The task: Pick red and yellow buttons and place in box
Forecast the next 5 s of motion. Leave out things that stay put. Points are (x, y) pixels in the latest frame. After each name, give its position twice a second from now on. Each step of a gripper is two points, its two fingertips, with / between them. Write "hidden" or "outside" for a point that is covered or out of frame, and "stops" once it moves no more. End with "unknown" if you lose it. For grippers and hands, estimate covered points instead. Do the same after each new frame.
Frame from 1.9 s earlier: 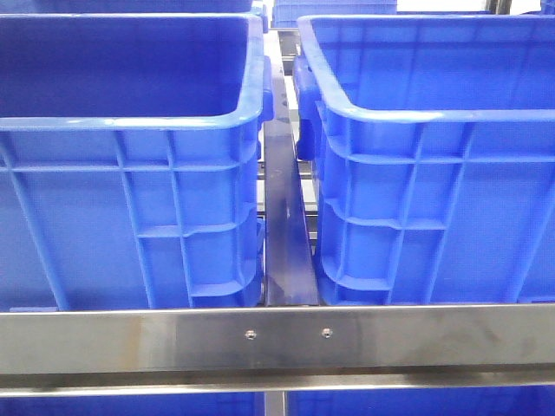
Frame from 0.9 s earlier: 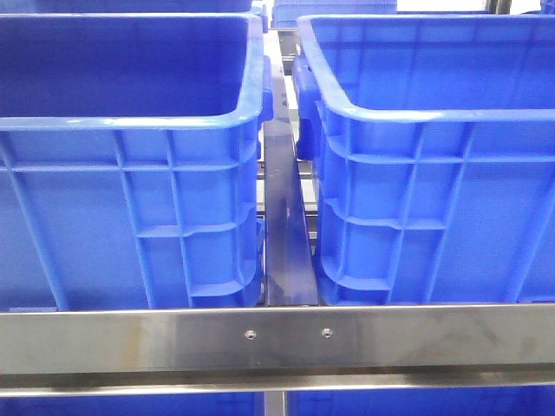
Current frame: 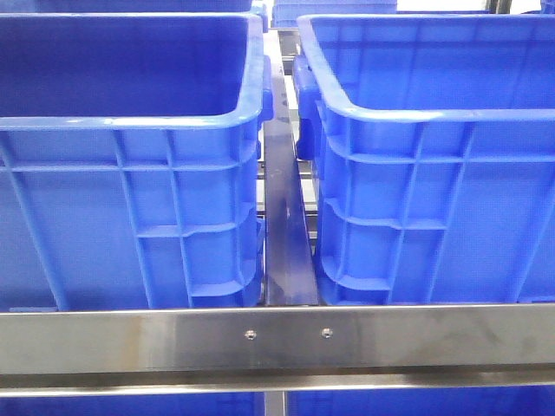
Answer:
yellow push button: hidden hidden hidden hidden hidden (114, 57) (248, 24) (291, 35) stops
left gripper: outside (0, 88)/(3, 91) (0, 129)/(44, 131) (3, 170)/(65, 170) (33, 157)/(62, 159) (104, 66)/(130, 72) (232, 40)/(259, 34) (275, 52)/(307, 45) stops

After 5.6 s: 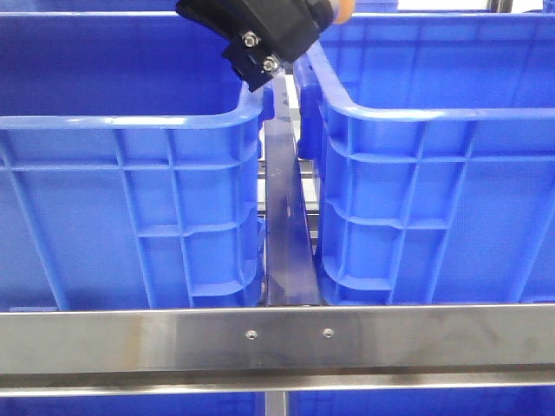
yellow push button: (289, 37) (289, 37) (289, 38) (287, 35) (284, 29) (280, 23) (373, 18) (465, 40) (475, 76) (459, 99) (444, 123)
left gripper: (272, 55)/(304, 48) (272, 55)/(304, 48) (272, 56)/(304, 49) (270, 53)/(303, 46) (268, 52)/(303, 42) (269, 62)/(313, 37) (271, 65)/(316, 37) stops
right gripper: outside outside (331, 34)/(340, 0) (330, 29)/(337, 0) (328, 21)/(333, 0) (327, 16)/(328, 0) (415, 6)/(411, 0) (498, 20)/(481, 10) (498, 49)/(468, 36) (483, 71)/(452, 61) (467, 94)/(436, 85)

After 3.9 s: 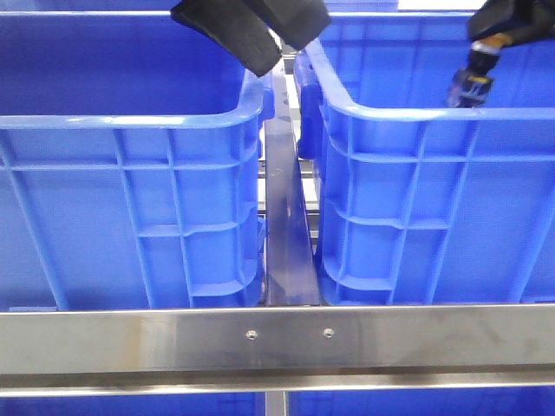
yellow push button: (478, 71) (462, 95) (447, 118) hidden hidden hidden hidden hidden hidden hidden hidden
left gripper: (271, 67)/(315, 38) (271, 67)/(315, 38) (271, 67)/(315, 38) (271, 67)/(315, 38) (271, 67)/(315, 38) (271, 67)/(315, 38) (271, 67)/(315, 38) (212, 41)/(261, 19) (100, 53)/(176, 51) (75, 108)/(158, 114) (85, 152)/(163, 155)
right gripper: (501, 45)/(471, 31) (486, 67)/(455, 56) (470, 89)/(439, 80) (470, 88)/(429, 80) outside outside outside outside outside outside outside

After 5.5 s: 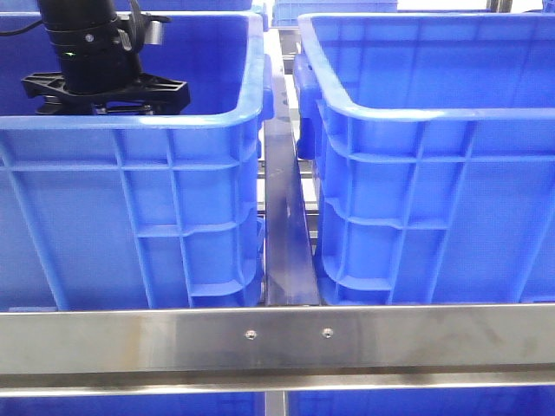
red push button: hidden hidden (175, 58) (231, 16) (302, 13) (341, 17) (348, 18) stops
left gripper: (93, 168)/(163, 171) (120, 149)/(148, 153) (153, 77)/(177, 86) (215, 28)/(238, 21) (284, 30)/(306, 17) (318, 36)/(340, 19) (323, 36)/(345, 19) (323, 36)/(345, 19) (323, 36)/(345, 19) (323, 39)/(345, 22) (315, 38)/(358, 4)
right gripper: outside outside outside outside outside outside outside outside (409, 19)/(421, 0) (369, 17)/(377, 0) (372, 16)/(378, 0)

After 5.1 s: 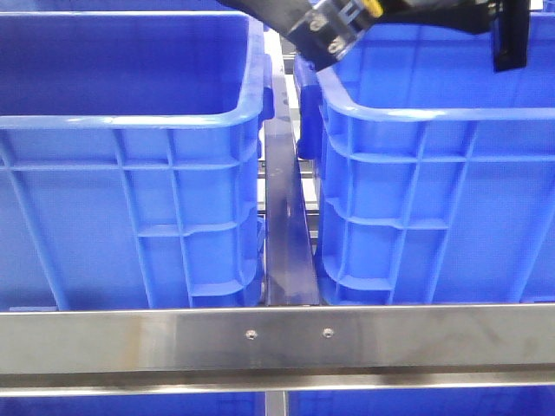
red push button: (351, 18) (495, 11) (533, 68) (506, 95) hidden (481, 128) stops
left gripper: (314, 38)/(361, 0) (317, 38)/(369, 0) (317, 38)/(369, 0) (317, 38)/(369, 0) (317, 38)/(369, 0) (317, 38)/(369, 0) (315, 40)/(368, 0) (312, 42)/(367, 0) (311, 43)/(367, 0) (320, 33)/(353, 3) (280, 32)/(297, 16)
right gripper: (373, 16)/(378, 0) (522, 0)/(503, 0) (543, 45)/(514, 37) (510, 84)/(482, 76) (493, 104)/(464, 99) (497, 100)/(453, 93) (503, 55)/(479, 49) (507, 28)/(498, 19) (523, 18)/(518, 9) outside outside

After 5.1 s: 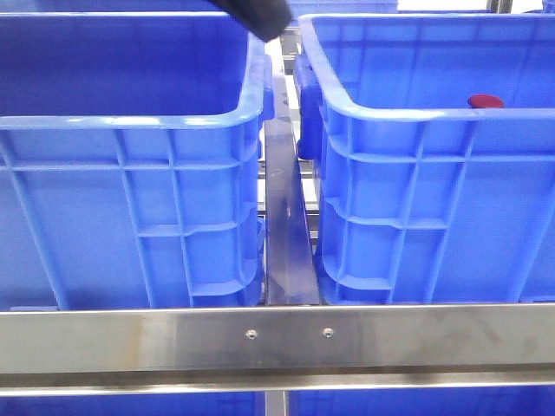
left gripper: (269, 32)/(284, 19) (206, 50)/(219, 37) outside outside outside outside outside outside outside outside outside

